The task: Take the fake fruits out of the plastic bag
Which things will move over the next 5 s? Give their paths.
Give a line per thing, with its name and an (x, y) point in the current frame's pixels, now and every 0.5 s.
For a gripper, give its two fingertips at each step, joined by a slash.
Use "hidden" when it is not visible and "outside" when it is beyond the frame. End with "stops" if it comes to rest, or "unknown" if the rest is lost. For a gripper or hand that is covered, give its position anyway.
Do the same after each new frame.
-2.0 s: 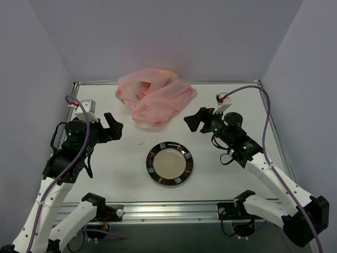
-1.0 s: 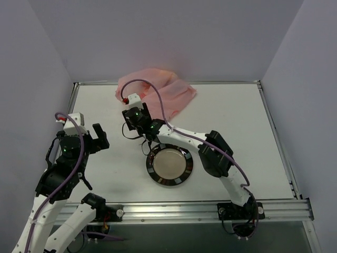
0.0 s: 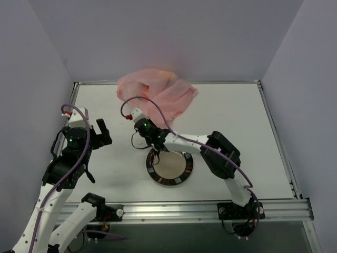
pink plastic bag: (157, 96) (156, 98) (157, 98) (160, 97) (161, 99) (166, 99) (173, 109) (172, 112) (172, 114) (171, 117) (171, 120)
bunch of dark red grapes: hidden hidden hidden hidden hidden hidden (157, 116) (157, 122) stops
yellow-orange mango: (166, 77) (166, 77) (166, 77) (165, 76) (166, 80) hidden hidden (144, 114) stops
robot's left gripper: (88, 135)/(108, 131) (108, 128)/(126, 124) (96, 117)/(114, 111) (103, 118)/(120, 112) (117, 113)/(135, 111) (130, 102)/(132, 102) (146, 120)/(146, 120) (144, 138)/(144, 138) (141, 137)/(141, 137) (138, 138)/(138, 138) (139, 139)/(139, 139)
robot's right gripper: (148, 126)/(148, 126) (172, 124)/(174, 123) (144, 114)/(161, 112) (170, 115)/(170, 115) (183, 117)/(183, 117) (189, 115)/(189, 115) (203, 105)/(203, 105) (204, 109)/(209, 110) (203, 94)/(205, 94) (158, 124)/(158, 124) (158, 111)/(158, 111)

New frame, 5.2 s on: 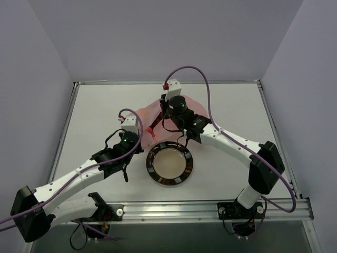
pink plastic bag: (171, 121) (169, 123) (168, 124) (164, 123) (160, 120) (163, 119) (163, 117) (160, 115) (161, 114) (163, 113) (166, 110)
bunch of dark red grapes: (157, 122) hidden hidden (154, 122) (156, 121) (157, 121) (156, 121) (154, 121) (154, 115) (158, 112) (164, 129)
robot's left gripper: (140, 140)/(140, 140) (138, 140)/(138, 140) (138, 140)/(138, 140) (136, 142)/(136, 142) (137, 150)/(137, 150) (139, 146)/(139, 146) (138, 144)/(138, 144) (136, 141)/(136, 141) (135, 138)/(135, 138) (135, 134)/(135, 134) (140, 126)/(140, 126)
robot's right gripper: (161, 105)/(161, 105) (157, 137)/(157, 137) (149, 135)/(149, 135) (148, 128)/(148, 128) (156, 100)/(156, 100) (157, 118)/(160, 117) (147, 114)/(156, 112) (146, 114)/(156, 112) (150, 106)/(151, 106) (155, 99)/(157, 99) (163, 106)/(164, 106)

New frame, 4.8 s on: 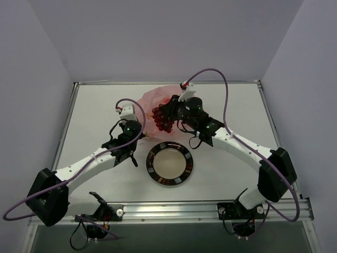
pink plastic bag: (164, 112) (168, 107) (169, 106) (169, 109) (166, 114) (165, 117) (166, 118) (164, 117) (166, 117) (174, 119) (169, 120)
bunch of dark red grapes: (163, 118) (166, 145) (168, 161) (162, 164) stops
fake peach: hidden hidden hidden hidden (148, 125) (148, 125) (148, 125) (146, 125) (147, 125) (154, 123) (152, 125)
yellow-orange mango: (151, 113) hidden hidden (148, 113) (147, 118) (147, 116) (143, 107) (139, 108) (144, 109) (164, 112) hidden
robot's left gripper: (139, 125)/(139, 125) (143, 118)/(143, 118) (141, 123)/(141, 123) (139, 128)/(139, 128) (136, 136)/(136, 136) (132, 137)/(142, 134) (133, 126)/(144, 123) (135, 125)/(135, 125) (141, 119)/(141, 119) (152, 117)/(152, 117) (142, 133)/(142, 133)
robot's right gripper: (161, 108)/(162, 108) (162, 134)/(163, 133) (161, 150)/(162, 149) (153, 164)/(161, 159) (158, 136)/(158, 136) (150, 127)/(150, 127) (151, 130)/(151, 130) (150, 117)/(151, 117) (155, 126)/(158, 125) (159, 123)/(166, 122) (151, 119)/(163, 116)

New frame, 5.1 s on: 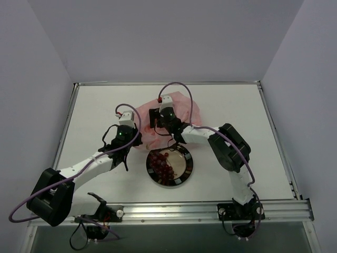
pink plastic bag: (167, 120) (166, 114) (161, 111) (162, 111) (165, 111) (175, 117) (176, 116) (174, 119) (174, 121) stops
fake peach: (151, 126) (150, 124) (150, 121) (150, 119) hidden hidden hidden (178, 152) (176, 158) stops
yellow-orange mango: hidden hidden hidden (153, 105) (155, 105) (181, 114) hidden hidden (184, 107) (186, 108) hidden
robot's left gripper: (142, 132)/(142, 132) (143, 127)/(143, 127) (143, 126)/(143, 126) (143, 125)/(143, 125) (141, 120)/(141, 120) (144, 115)/(144, 115) (144, 112)/(144, 112) (142, 119)/(142, 119) (143, 119)/(143, 119) (145, 124)/(145, 124) (149, 122)/(149, 122)
robot's right gripper: (150, 117)/(163, 115) (147, 115)/(159, 110) (138, 118)/(151, 111) (142, 119)/(151, 115) (150, 114)/(160, 110) (167, 125)/(177, 120) (176, 142)/(187, 139) (167, 152)/(178, 148) (168, 157)/(179, 153) (168, 135)/(171, 134) (169, 123)/(170, 123)

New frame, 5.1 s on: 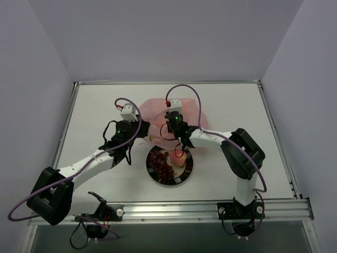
pink plastic bag: (174, 122) (177, 108) (172, 108) (165, 109) (177, 106) (179, 110) (174, 106) (173, 106) (178, 111) (182, 115) (182, 116)
yellow-orange mango: hidden (175, 106) (169, 101) (156, 98) (168, 102) (177, 104) (173, 99) (171, 97) (175, 100) (178, 103) (178, 104)
robot's left gripper: (149, 122)/(149, 122) (152, 122)/(152, 122) (155, 127)/(155, 127) (155, 126)/(155, 126) (150, 101)/(150, 101) (151, 120)/(151, 120) (155, 120)/(155, 120) (163, 124)/(163, 124) (151, 120)/(164, 119) (137, 86)/(150, 83) (161, 104)/(168, 103)
robot's right gripper: (170, 122)/(171, 122) (174, 100)/(187, 96) (164, 101)/(178, 99) (164, 104)/(167, 105) (176, 114)/(176, 114) (173, 101)/(181, 103) (174, 98)/(187, 102) (172, 98)/(179, 100) (189, 103)/(189, 103) (188, 107)/(188, 107) (187, 108)/(187, 108)

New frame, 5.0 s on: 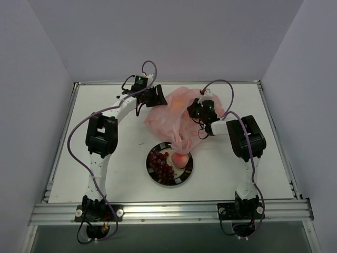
pink plastic bag: (182, 116) (182, 118) (180, 115) (179, 112) (176, 104) (173, 106) (173, 107) (171, 107) (174, 109) (179, 111) (177, 113)
yellow-orange mango: (178, 104) (180, 105) (178, 105) (179, 106) (182, 114) (183, 118) (179, 116) (178, 115) (177, 116) (171, 129) (162, 147)
robot's left gripper: (162, 104)/(168, 103) (169, 93)/(169, 93) (170, 89)/(170, 89) (170, 87)/(170, 87) (173, 75)/(173, 75) (156, 90)/(168, 87) (142, 108)/(159, 107) (144, 134)/(160, 135) (156, 127)/(156, 127) (153, 116)/(153, 116) (148, 109)/(148, 109)
robot's right gripper: (187, 108)/(187, 108) (187, 112)/(187, 112) (184, 109)/(192, 112) (184, 113)/(191, 115) (178, 105)/(189, 109) (175, 110)/(189, 113) (175, 112)/(188, 113) (174, 116)/(181, 116) (175, 116)/(182, 116) (171, 129)/(177, 127) (163, 151)/(169, 147)

